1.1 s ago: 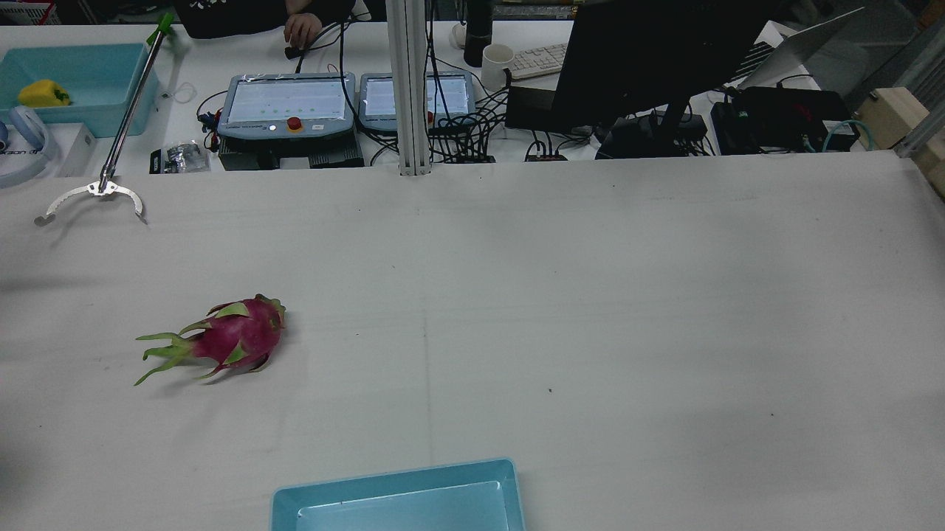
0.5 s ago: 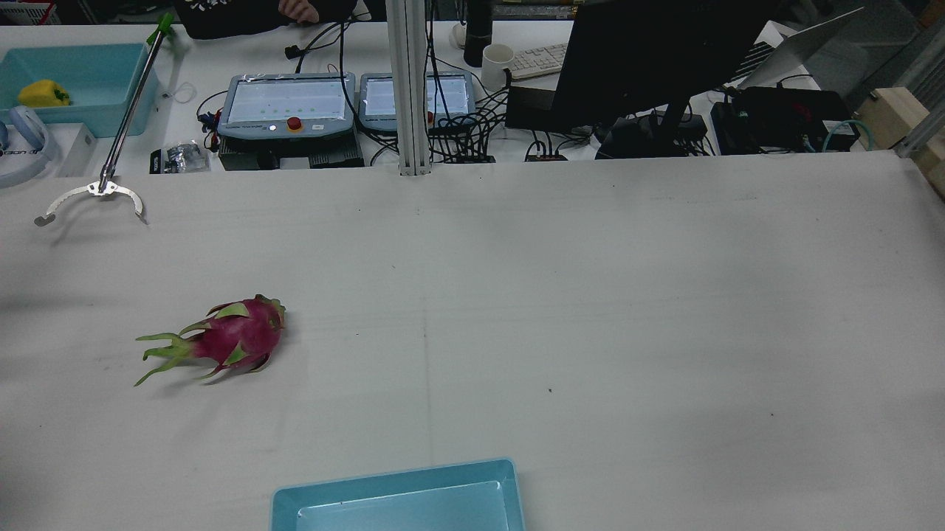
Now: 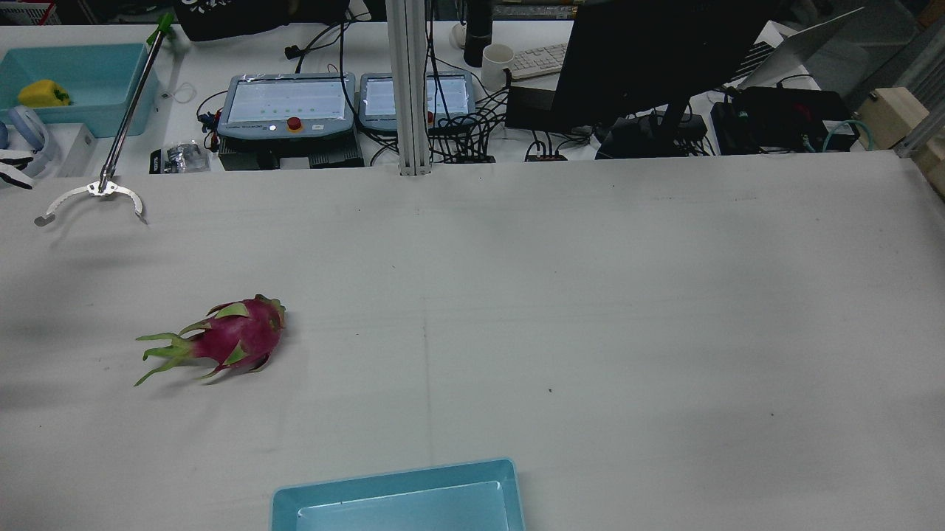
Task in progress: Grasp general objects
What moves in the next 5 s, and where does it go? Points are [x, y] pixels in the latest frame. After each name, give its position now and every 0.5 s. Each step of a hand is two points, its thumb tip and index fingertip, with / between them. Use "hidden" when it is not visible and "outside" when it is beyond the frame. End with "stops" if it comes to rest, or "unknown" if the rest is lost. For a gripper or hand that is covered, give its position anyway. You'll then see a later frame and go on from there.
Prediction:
pink dragon fruit: [230, 336] [230, 336] [230, 336] [230, 336] [230, 336] [230, 336] [230, 338] [229, 340] [249, 342] [304, 345] [353, 355]
five-fingered robot hand: [0, 267]/[33, 187] [71, 327]/[112, 233] [144, 353]/[169, 256] [218, 353]/[221, 264] [239, 356]/[236, 276] [260, 359]/[251, 289] [262, 365]/[247, 297] [256, 373]/[235, 304] [270, 381]/[249, 308] [316, 390]/[308, 306] [356, 405]/[362, 311]

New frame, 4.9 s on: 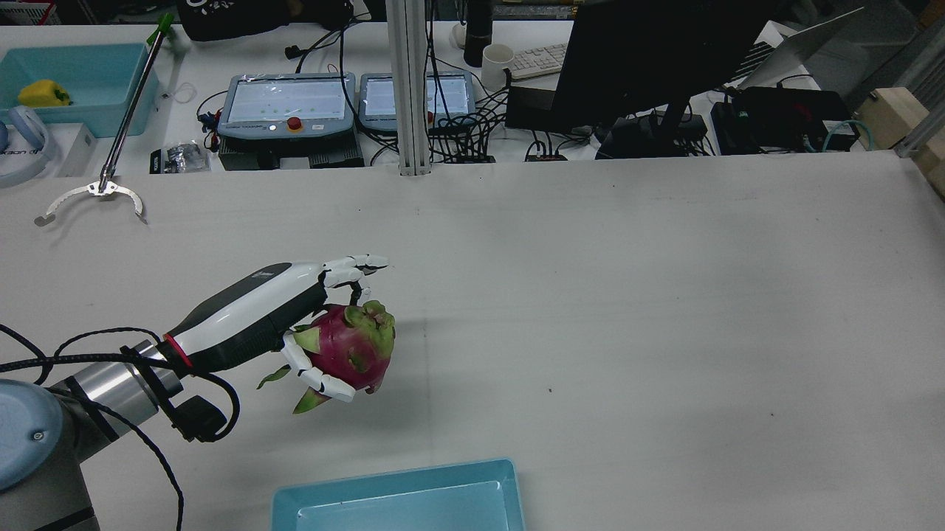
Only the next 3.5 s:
pink dragon fruit: [347, 348] [373, 379] [419, 467] [440, 516] [409, 522] [389, 526] [357, 520] [359, 518]
five-fingered robot hand: [353, 397]/[354, 305] [368, 434]/[388, 333] [378, 502]/[445, 422] [380, 530]/[472, 474] [342, 530]/[446, 493] [312, 530]/[439, 504] [296, 530]/[466, 493] [277, 472]/[375, 401]

